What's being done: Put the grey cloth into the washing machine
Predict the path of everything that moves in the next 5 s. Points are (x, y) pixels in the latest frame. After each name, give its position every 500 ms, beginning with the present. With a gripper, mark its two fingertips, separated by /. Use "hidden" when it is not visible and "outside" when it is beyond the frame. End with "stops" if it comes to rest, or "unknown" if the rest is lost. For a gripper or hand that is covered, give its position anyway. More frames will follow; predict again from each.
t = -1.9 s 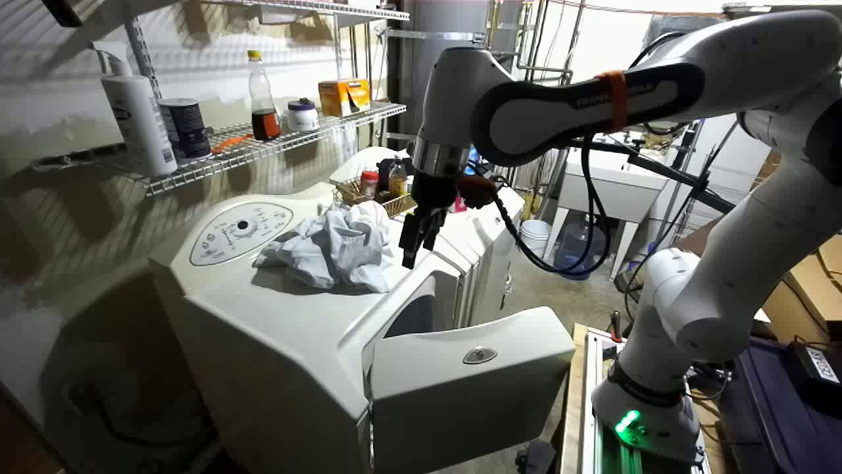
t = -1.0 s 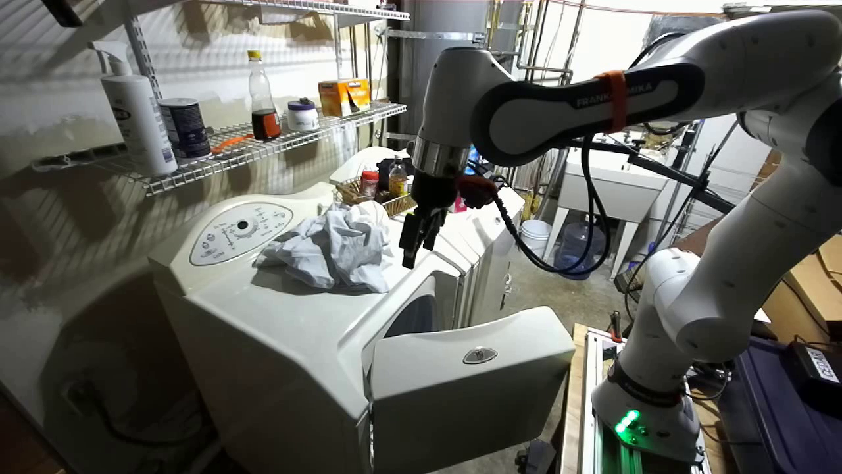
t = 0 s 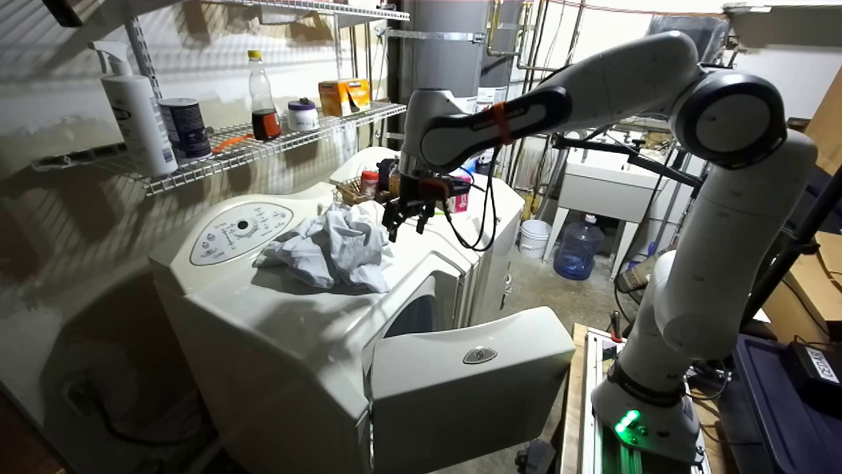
grey cloth: (326, 248) (326, 248) (326, 249) (326, 249) (331, 243) (333, 214) (330, 171) (304, 147) (280, 203) (286, 262) (296, 278)
gripper: (419, 232)/(393, 240) (394, 230)/(368, 236) (379, 235)/(355, 238) (370, 234)/(360, 236) (374, 206)/(374, 206) (366, 141)/(366, 141) (340, 54)/(340, 53) outside (254, 41)/(253, 40) (307, 160)/(307, 160) (329, 219)/(328, 219)

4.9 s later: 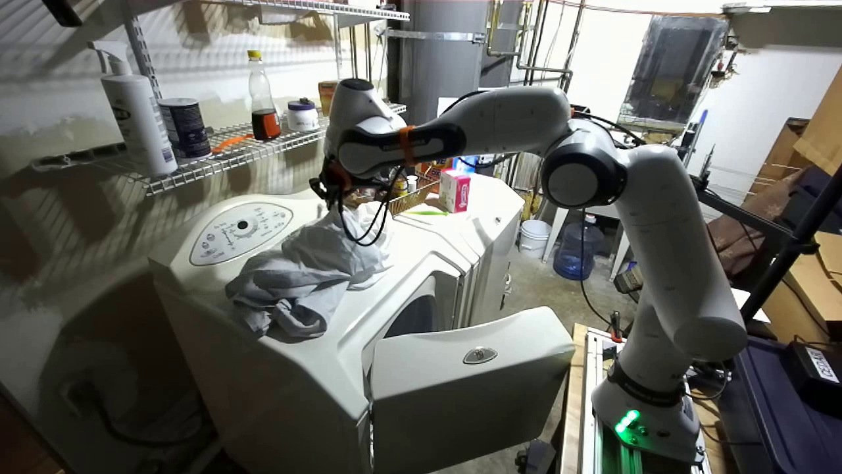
gripper: (331, 207)/(330, 207) (318, 242)/(309, 244) (326, 248)/(300, 255) (354, 231)/(326, 241) (352, 252)/(324, 260) (328, 268)/(298, 271) (308, 261)/(276, 264) (302, 288)/(271, 303) (301, 284)/(275, 308) (300, 265)/(282, 298) (294, 273)/(281, 308)

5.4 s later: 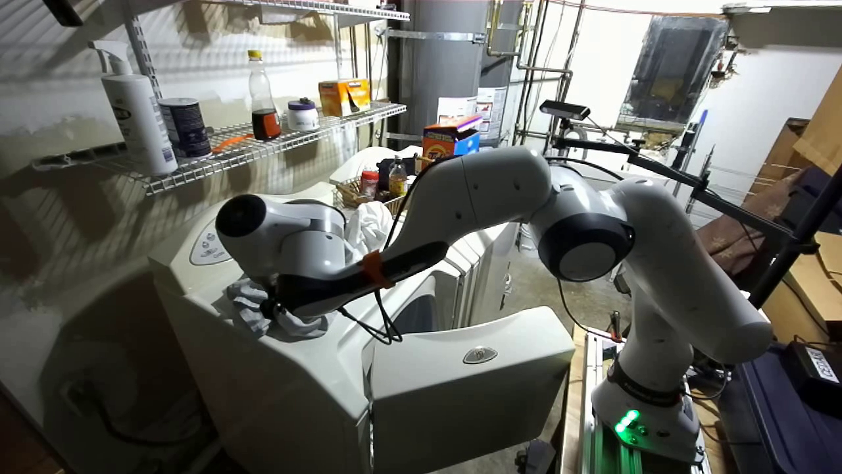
grey cloth: (291, 286) (291, 286) (291, 286) (291, 285) (291, 282) (290, 274) (288, 267) (286, 265) (284, 266) (282, 267) (304, 256)
gripper: (295, 273)/(282, 308) (298, 296)/(283, 333) (300, 297)/(288, 333) (306, 286)/(297, 320) (306, 262)/(298, 294) (302, 252)/(294, 282) (292, 255)/(287, 279) (278, 272)/(276, 280) (280, 269)/(279, 271) (285, 241)/(284, 242) (307, 227)/(305, 228)

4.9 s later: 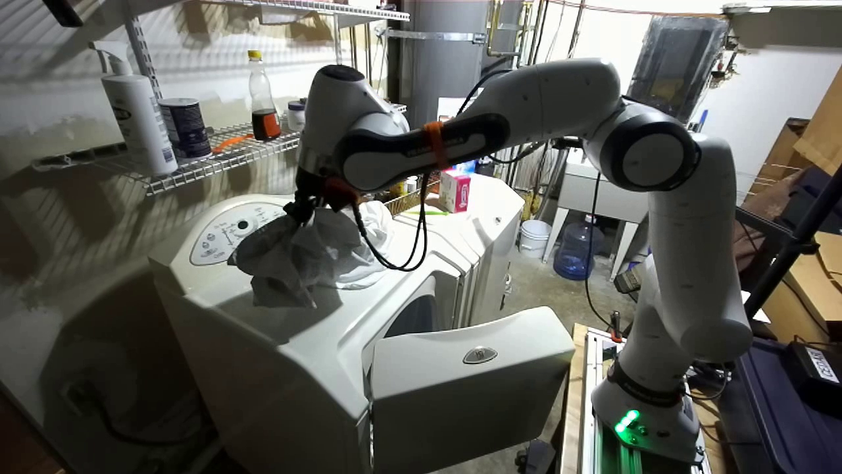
grey cloth: (299, 255) (337, 260) (346, 266) (386, 291) (441, 321) (459, 330) (446, 329) (431, 331) (425, 346) (422, 346) (414, 343)
gripper: (305, 227)/(303, 228) (351, 228)/(348, 229) (353, 230)/(351, 232) (393, 265)/(391, 267) (460, 297)/(458, 298) (473, 302)/(471, 304) (461, 300)/(460, 301) (449, 310)/(447, 311) (440, 333)/(438, 333) (439, 332)/(437, 333) (428, 330)/(426, 330)

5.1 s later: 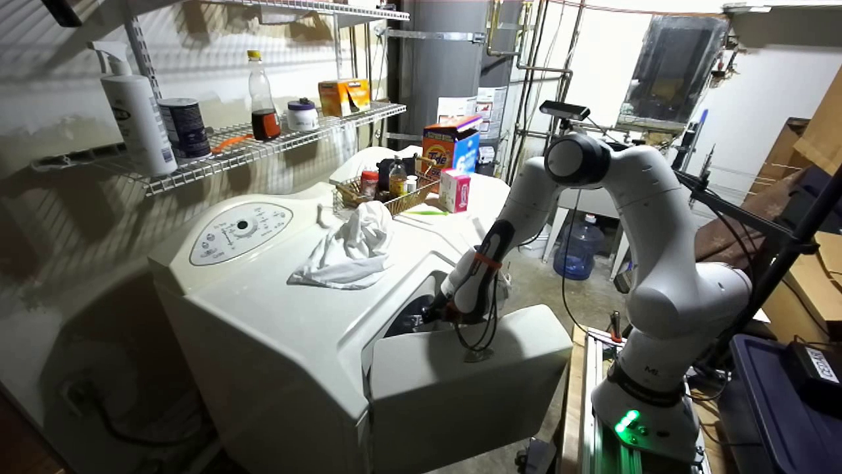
gripper: (426, 331)/(424, 331) (410, 340)/(408, 340) (397, 342)/(395, 341) (397, 325)/(396, 324) (397, 321)/(396, 320) (392, 316)/(391, 314) (390, 317)/(389, 315) (387, 315)/(387, 313) (383, 312)/(382, 310) (374, 310)/(374, 308) (371, 309)/(370, 308)

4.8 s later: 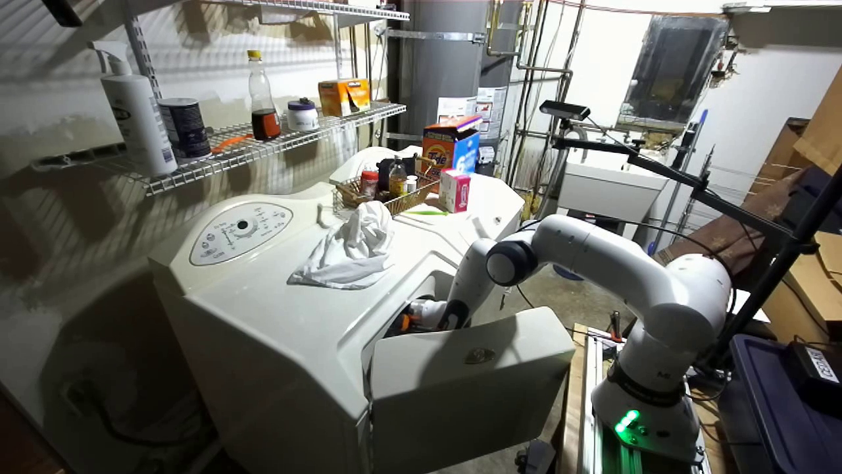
gripper: (370, 310)/(370, 309) (373, 309)/(371, 305) (377, 316)/(369, 304) (388, 334)/(373, 320) (404, 332)/(388, 321) (409, 328)/(393, 319) (416, 324)/(398, 318) (427, 332)/(407, 330) (439, 314)/(419, 317) (449, 297)/(431, 303) (450, 272)/(434, 280)

